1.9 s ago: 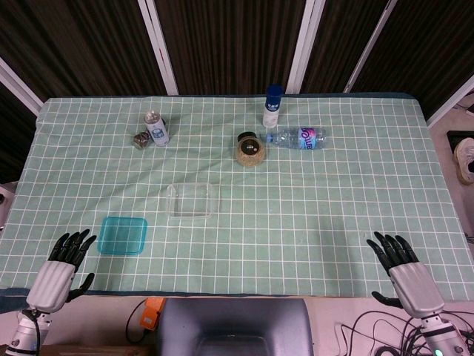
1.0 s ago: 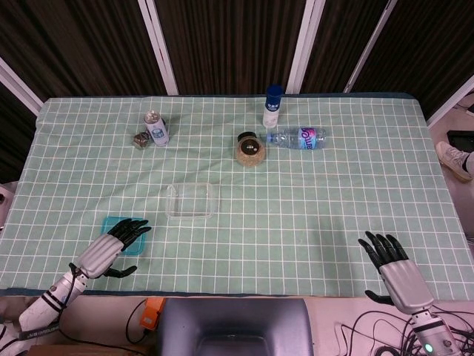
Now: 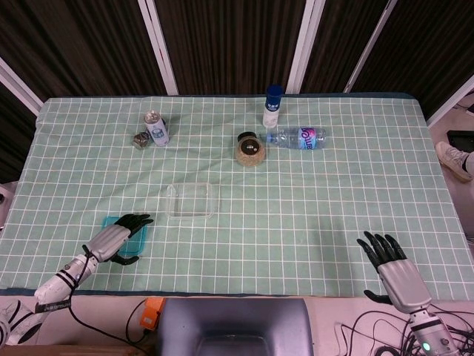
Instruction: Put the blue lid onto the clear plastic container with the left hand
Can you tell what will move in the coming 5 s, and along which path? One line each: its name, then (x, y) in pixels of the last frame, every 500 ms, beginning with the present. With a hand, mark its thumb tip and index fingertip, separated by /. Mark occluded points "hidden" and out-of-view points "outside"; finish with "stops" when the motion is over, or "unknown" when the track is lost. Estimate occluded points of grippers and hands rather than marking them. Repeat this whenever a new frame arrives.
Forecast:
blue plastic lid: (122, 236) (122, 236) (122, 236) (121, 235) (121, 235) (125, 236) (127, 230) (135, 213) (163, 197) (189, 197) (193, 198)
left robot hand: (139, 257)/(153, 220) (137, 257)/(153, 220) (136, 256)/(151, 220) (134, 254)/(149, 219) (134, 254)/(148, 218) (137, 256)/(151, 223) (137, 251)/(152, 221) (148, 234)/(161, 202) (178, 218)/(189, 187) (206, 216)/(214, 185) (210, 217)/(219, 183)

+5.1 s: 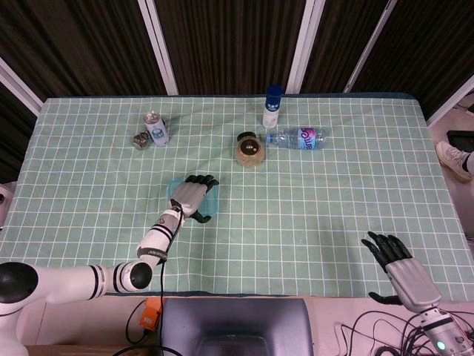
left robot hand: (210, 217)/(218, 183) (207, 220)/(216, 186) (203, 220)/(213, 187) (204, 222)/(214, 186) (204, 221)/(215, 184) (200, 219)/(215, 181) (185, 216)/(201, 186) (178, 212)/(192, 186) (175, 211)/(189, 186) (175, 213)/(190, 188) (178, 218)/(193, 192)

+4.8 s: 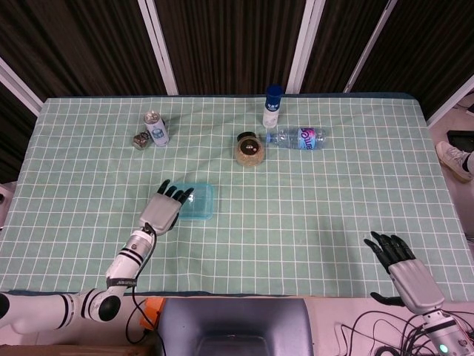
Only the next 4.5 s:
left robot hand: (179, 214)/(193, 188) (176, 223)/(191, 198) (176, 228)/(192, 202) (175, 230)/(191, 204) (175, 232)/(192, 206) (176, 232)/(193, 206) (176, 233)/(193, 207) (176, 232)/(193, 206) (174, 227)/(192, 198) (117, 255)/(124, 222)

